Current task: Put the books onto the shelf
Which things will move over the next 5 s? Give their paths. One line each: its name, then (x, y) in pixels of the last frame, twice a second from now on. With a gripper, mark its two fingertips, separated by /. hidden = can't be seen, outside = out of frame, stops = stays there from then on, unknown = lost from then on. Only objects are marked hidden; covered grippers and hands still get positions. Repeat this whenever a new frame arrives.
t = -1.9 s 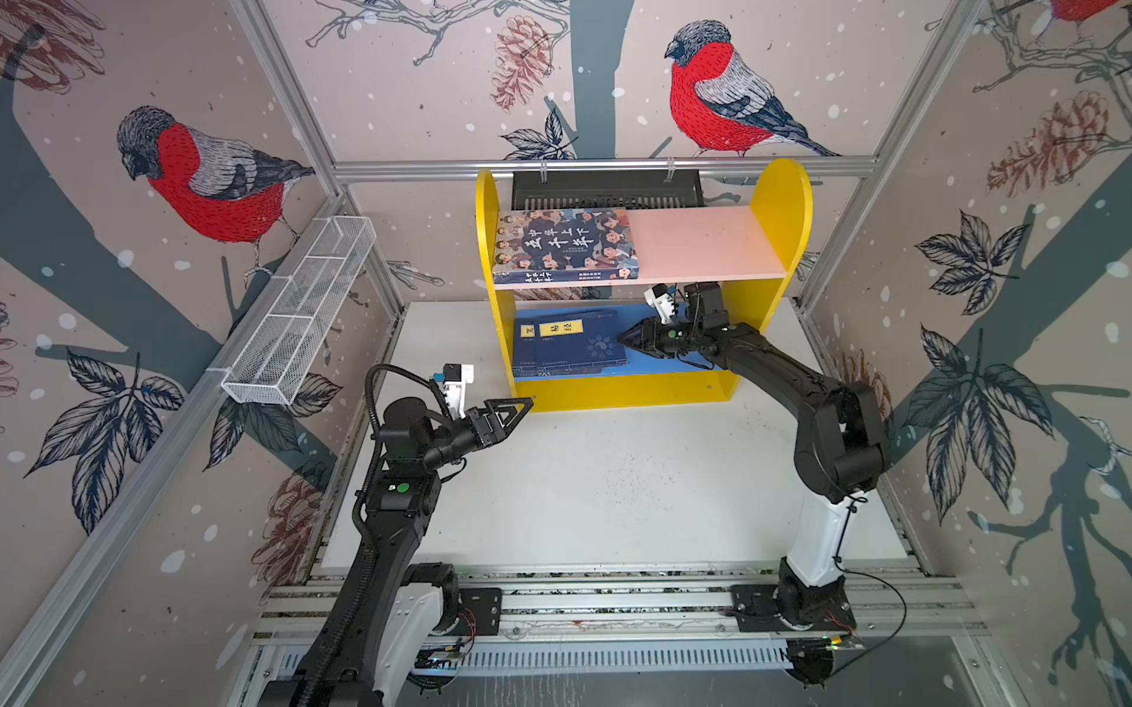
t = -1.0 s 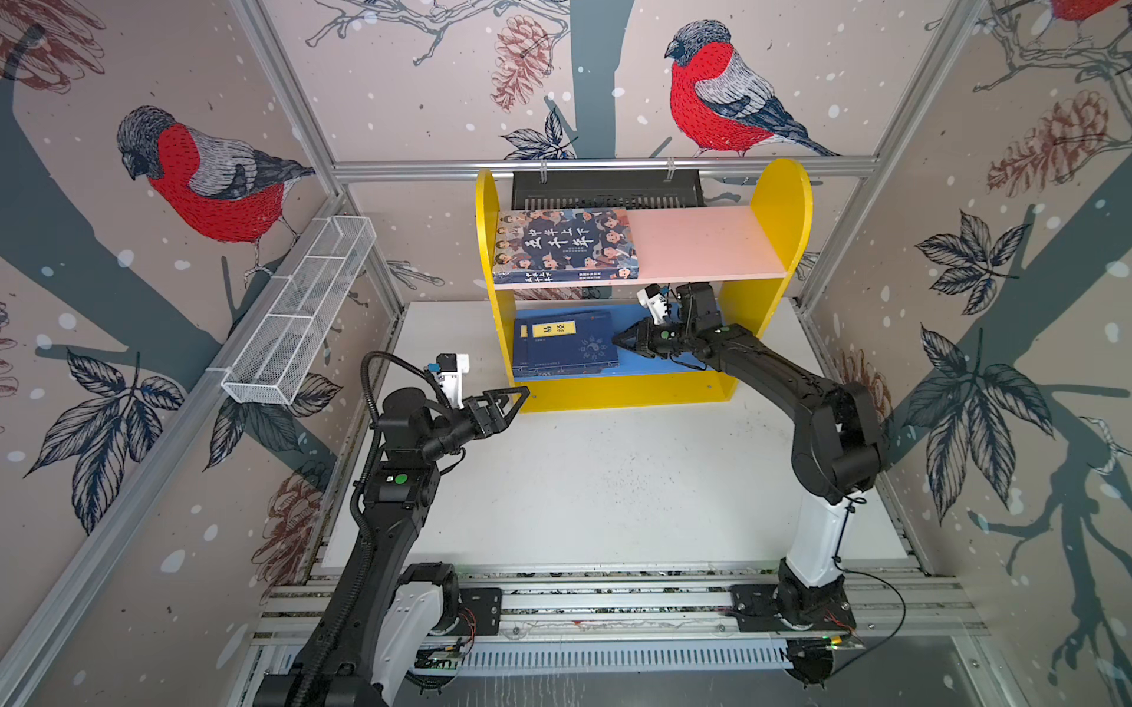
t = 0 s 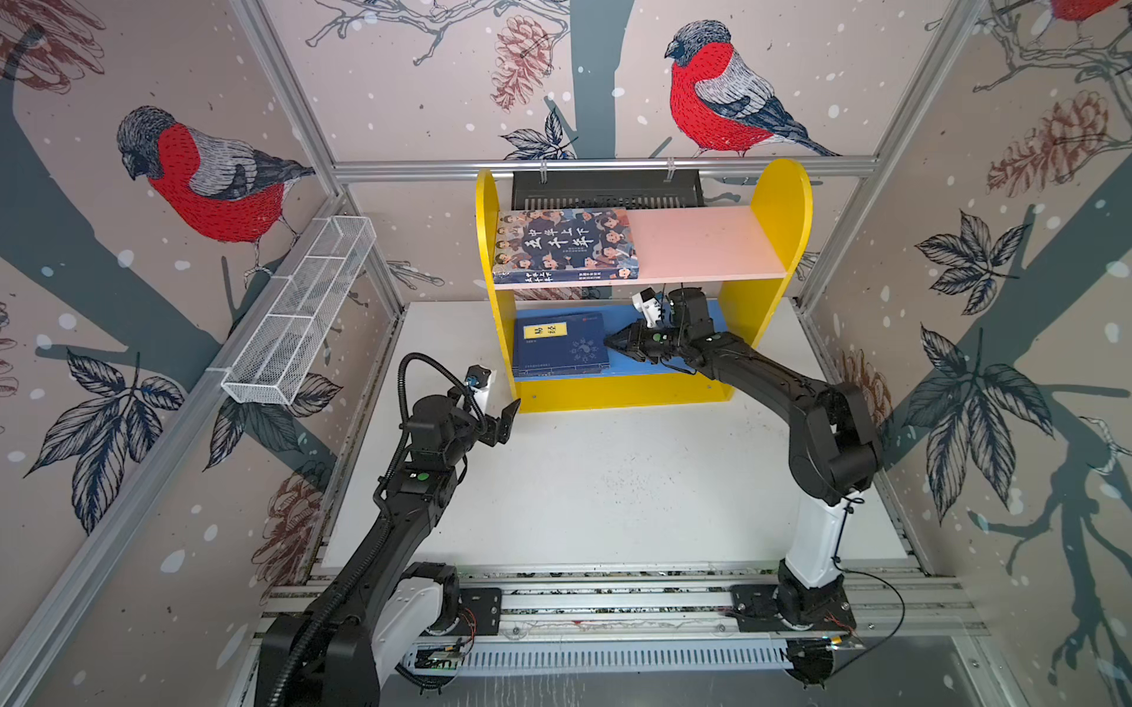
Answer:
robot's left gripper: (483, 385)/(518, 400) (483, 379)/(518, 395) (484, 373)/(520, 388) (484, 368)/(519, 382) (484, 364)/(518, 377) (484, 362)/(518, 374) (484, 360)/(518, 372) (485, 359)/(519, 370) (485, 359)/(519, 371) (480, 354)/(517, 366) (482, 370)/(520, 382)

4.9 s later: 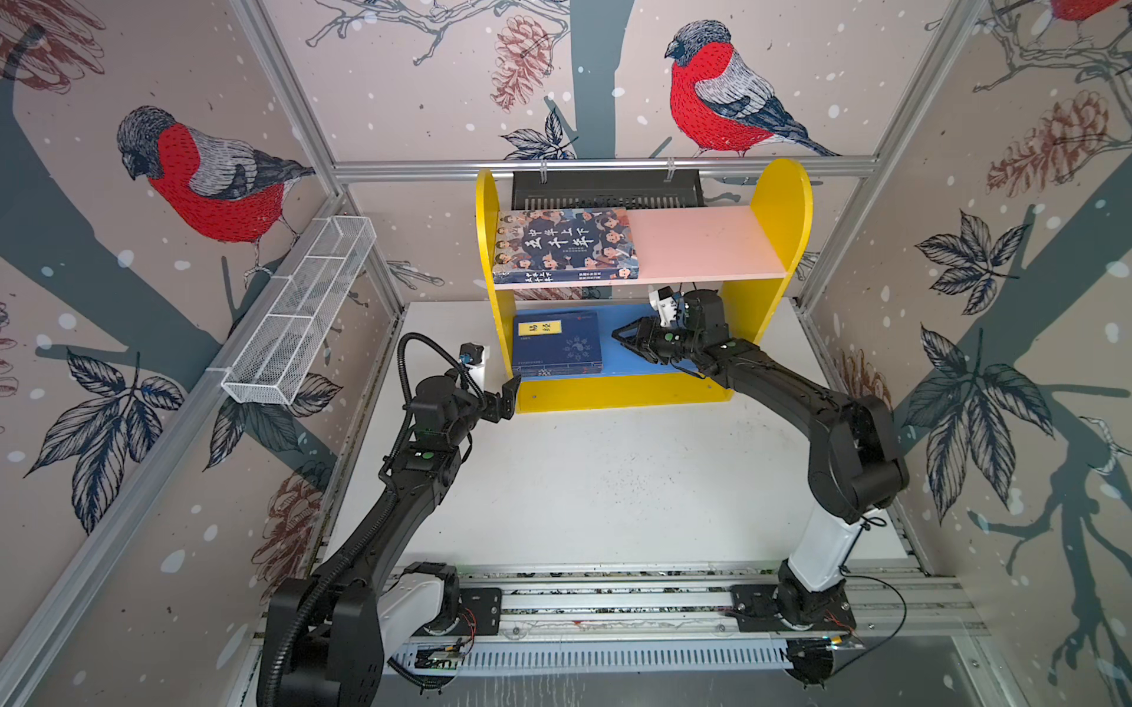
robot's left gripper: (480, 365)/(518, 377) (485, 368)/(522, 380) (486, 365)/(522, 377) (486, 367)/(522, 378) (486, 367)/(522, 377) (486, 367)/(522, 376) (480, 368)/(517, 377) (468, 385)/(510, 391) (442, 415)/(485, 410) (443, 424)/(485, 421) (439, 412)/(483, 411)
robot's right gripper: (612, 334)/(620, 341) (601, 355)/(612, 358) (604, 363)/(617, 365) (601, 368)/(614, 369) (597, 369)/(610, 369) (596, 368)/(609, 368) (609, 367)/(623, 367) (622, 373)/(639, 374) (639, 405)/(676, 395) (746, 401)/(792, 411) (782, 412)/(827, 432)

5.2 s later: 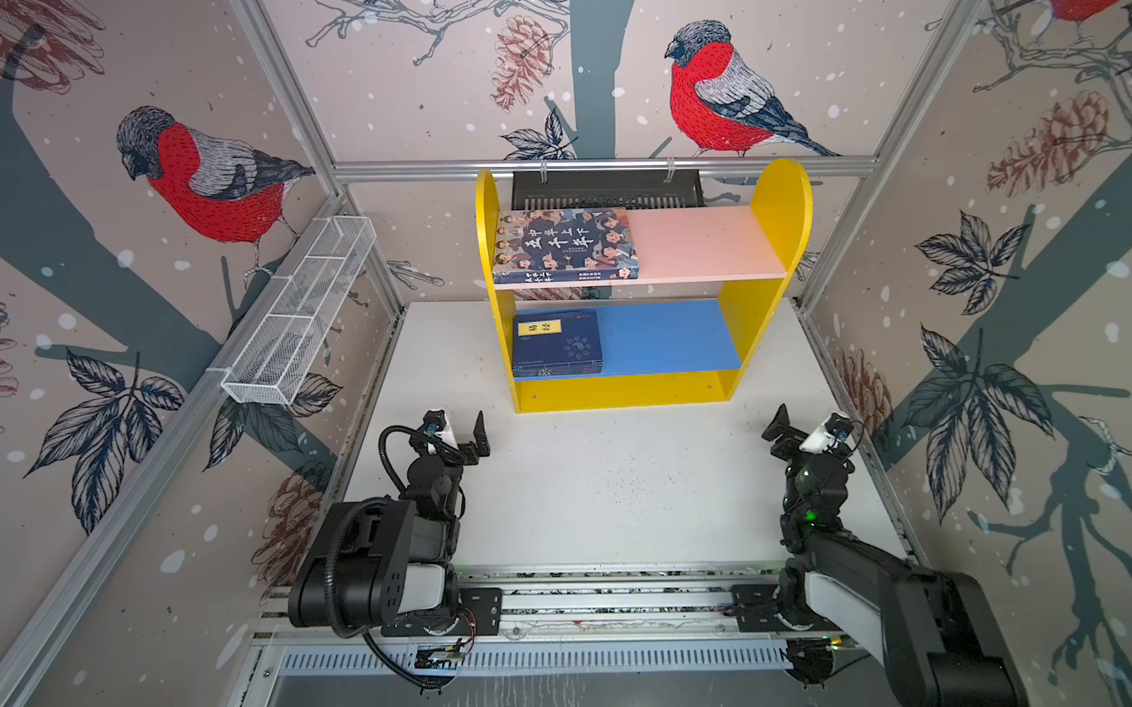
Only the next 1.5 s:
robot's right gripper: (783, 407)/(828, 427) (766, 408)/(810, 423) (758, 389)/(803, 402) (758, 391)/(803, 404)

